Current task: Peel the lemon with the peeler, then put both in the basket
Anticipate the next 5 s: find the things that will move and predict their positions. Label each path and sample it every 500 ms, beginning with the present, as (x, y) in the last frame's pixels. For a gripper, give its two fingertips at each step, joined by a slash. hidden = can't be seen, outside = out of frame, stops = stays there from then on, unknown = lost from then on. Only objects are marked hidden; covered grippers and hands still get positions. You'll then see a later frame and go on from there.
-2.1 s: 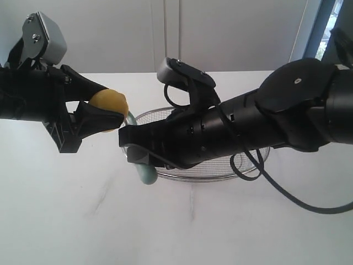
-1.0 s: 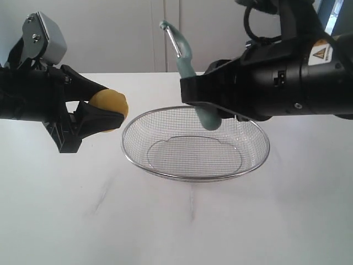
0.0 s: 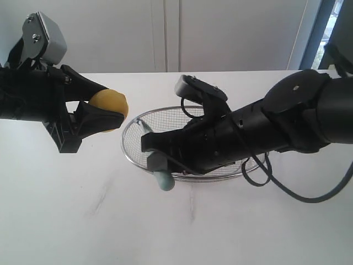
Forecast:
teal peeler: (154, 155) (148, 145) (142, 135) (144, 108) (157, 54) (190, 30) (225, 20) (244, 57) (244, 103) (233, 132) (231, 141)
robot's right gripper: (149, 165)/(163, 167) (131, 150)/(144, 154) (131, 150)/(144, 153) (134, 126)/(147, 129) (149, 62)/(165, 67) (182, 45)/(199, 44) (224, 14)/(241, 14) (250, 64)/(264, 60) (242, 116)/(254, 113) (231, 145)/(242, 143) (229, 153)/(240, 150)

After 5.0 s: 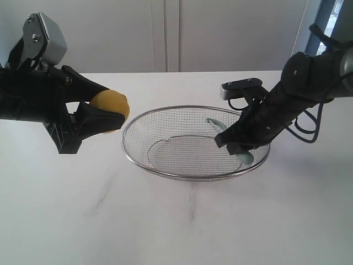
yellow lemon: (109, 112) (109, 112) (109, 112) (110, 112) (112, 114) (107, 113) (67, 96) (151, 112) (162, 139) (153, 147) (155, 149)
teal peeler: (231, 141) (223, 147) (211, 149) (200, 149) (200, 149) (200, 149) (200, 149) (200, 149) (199, 149) (196, 150) (195, 151)
oval wire mesh basket: (196, 143) (196, 142) (196, 142) (196, 142) (196, 142) (196, 142) (196, 142) (196, 142) (195, 142) (191, 144) (189, 145)
robot's left gripper: (109, 97)/(125, 121) (109, 97)/(125, 122) (109, 97)/(125, 122) (109, 97)/(125, 122) (112, 100)/(127, 125) (112, 94)/(127, 114) (66, 78)/(91, 100) (144, 96)/(167, 117) (155, 134)/(176, 152) (134, 147)/(155, 166) (152, 135)/(174, 152)
robot's right gripper: (229, 153)/(240, 150) (224, 159)/(233, 155) (212, 164)/(231, 154) (212, 118)/(232, 110) (269, 77)/(270, 77) (317, 130)/(317, 130) (317, 133)/(317, 133) stops

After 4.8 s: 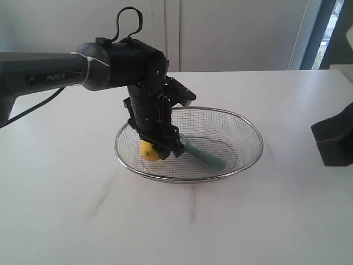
yellow lemon: (153, 149) (159, 151) stops
robot's left gripper: (147, 139)/(169, 157) (151, 138)/(178, 159) (148, 85)/(166, 97) (123, 88)/(125, 89) (71, 102)/(73, 103) (50, 111)/(52, 113) (45, 92)/(47, 94) outside outside outside outside
robot's right gripper: (316, 135)/(316, 135) (316, 135)/(316, 135) (316, 135)/(316, 135) (315, 124)/(315, 124) stops

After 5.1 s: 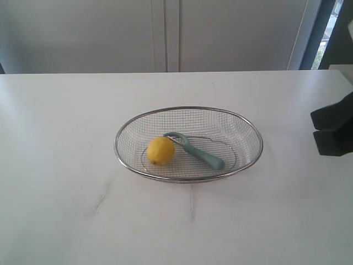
robot's right gripper: (315, 122)/(315, 122) (315, 122)/(315, 122) outside outside outside outside outside outside outside stops

